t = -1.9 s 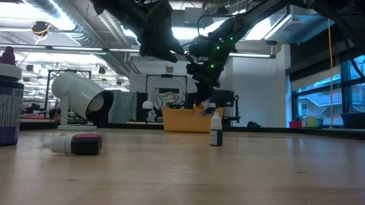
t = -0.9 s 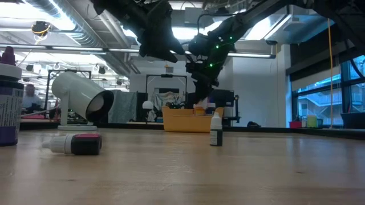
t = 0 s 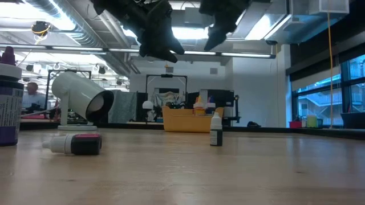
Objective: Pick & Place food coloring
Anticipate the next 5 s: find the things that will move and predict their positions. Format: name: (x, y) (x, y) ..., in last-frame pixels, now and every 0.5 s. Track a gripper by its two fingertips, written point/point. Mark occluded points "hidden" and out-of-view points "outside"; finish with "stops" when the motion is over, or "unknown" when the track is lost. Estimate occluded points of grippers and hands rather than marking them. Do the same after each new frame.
small dark bottle with white cap: (216, 130) (216, 130) (216, 130) (216, 130) (214, 120) (205, 93) (192, 88) (178, 83) (176, 112) hidden hidden
robot's left gripper: (177, 61)/(183, 54) (177, 60)/(183, 53) (177, 61)/(184, 53) (176, 61)/(183, 53) (176, 62)/(183, 54) (172, 63)/(179, 55) (161, 25)/(166, 14) (159, 26)/(164, 15) stops
robot's right gripper: (207, 46)/(205, 51) (226, 72)/(218, 75) (224, 82)/(212, 84) (222, 110)/(207, 112) (224, 133)/(214, 133) (204, 98)/(200, 99) (183, 51)/(184, 52) (173, 82)/(175, 82) (172, 110)/(174, 110) stops

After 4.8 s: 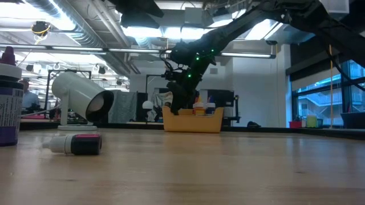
small dark bottle with white cap: hidden hidden hidden hidden hidden hidden hidden hidden hidden (216, 69) (184, 61)
robot's left gripper: (159, 26)/(163, 17) (159, 26)/(163, 17) (159, 26)/(163, 17) (159, 26)/(163, 16) (159, 26)/(163, 17) (159, 26)/(163, 17) (159, 26)/(163, 17) (159, 26)/(163, 17) (159, 26)/(163, 17) (152, 32)/(155, 23) (159, 7)/outside
robot's right gripper: (171, 112)/(174, 112) (171, 112)/(174, 112) (173, 86)/(176, 87) (200, 57)/(200, 61) (303, 49)/(292, 57) outside outside outside (347, 119)/(337, 118) (200, 67)/(200, 67) (178, 49)/(180, 50)

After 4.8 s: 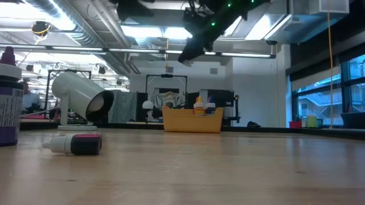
small dark bottle with white cap: (185, 61) (182, 59) (180, 81) (178, 103) hidden hidden hidden hidden hidden hidden hidden
robot's left gripper: (154, 15)/(154, 2) (160, 9)/outside (160, 13)/(161, 3) (159, 13)/(161, 3) (159, 13)/(161, 4) (159, 13)/(160, 4) (159, 13)/(161, 3) (155, 2)/outside outside (62, 39)/(50, 21) (54, 57)/(51, 42)
robot's right gripper: (179, 61)/(180, 62) (176, 58)/(178, 59) (171, 99)/(173, 99) (171, 114)/(174, 114) (172, 116)/(174, 116) (171, 113)/(174, 112) (151, 81)/(153, 82) (160, 77)/(162, 80) (205, 64)/(206, 68) (210, 59)/(211, 66) (208, 47)/(209, 55)

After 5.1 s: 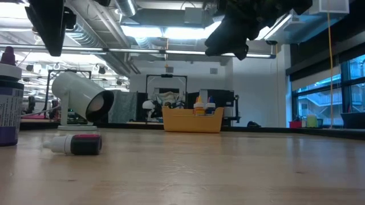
purple food coloring bottle: (5, 100) (5, 100) (5, 100) (5, 100) (13, 97) (67, 81) (170, 56) (192, 83) (196, 106) (194, 113) (195, 114)
robot's left gripper: (56, 56)/(53, 40) (30, 60)/(34, 53) (12, 57)/(22, 51) outside/(6, 77) (1, 75)/(5, 75) (67, 54)/(70, 50) (166, 39)/(169, 34) (188, 68)/(190, 67) (190, 98)/(191, 98) stops
robot's right gripper: (207, 45)/(207, 54) (205, 43)/(206, 51) (206, 43)/(206, 51) (206, 43)/(205, 51) (206, 43)/(206, 51) (213, 26)/(212, 34) (234, 5)/(233, 15) (234, 22)/(236, 28) (235, 27)/(238, 33) stops

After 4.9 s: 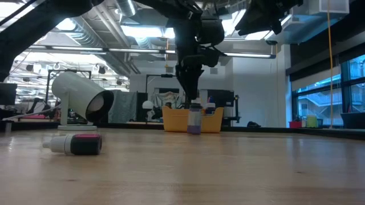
small red-labeled dropper bottle: (74, 144) (74, 144) (74, 144) (74, 144) (74, 144) (74, 144) (74, 144) (92, 129) (154, 74) (182, 78) (180, 109)
robot's left gripper: (191, 99)/(193, 99) (187, 79)/(190, 78) (171, 17)/(172, 7) (119, 41)/(111, 32) (101, 51)/(90, 31) (97, 103)/(87, 100) (83, 151)/(75, 158) (90, 149)/(87, 150) (157, 74)/(158, 72) (184, 78)/(186, 77) (181, 110)/(183, 110)
robot's right gripper: (235, 30)/(239, 35) (236, 30)/(239, 35) (236, 25)/(238, 32) (238, 21)/(238, 29) (238, 20)/(239, 28) (243, 26)/(243, 33) (243, 26)/(243, 34) (245, 29)/(245, 36) (243, 31)/(243, 37) (241, 35)/(244, 39) (241, 40)/(244, 43)

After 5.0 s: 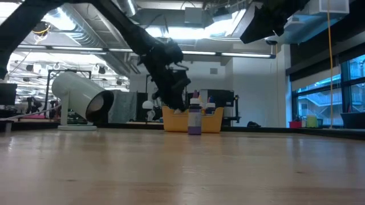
robot's left gripper: (181, 110)/(183, 110) (180, 115)/(182, 115) (180, 115)/(182, 115) (179, 108)/(184, 108) (172, 55)/(175, 51) (116, 41)/(119, 33) (47, 54)/(49, 44) outside outside outside outside

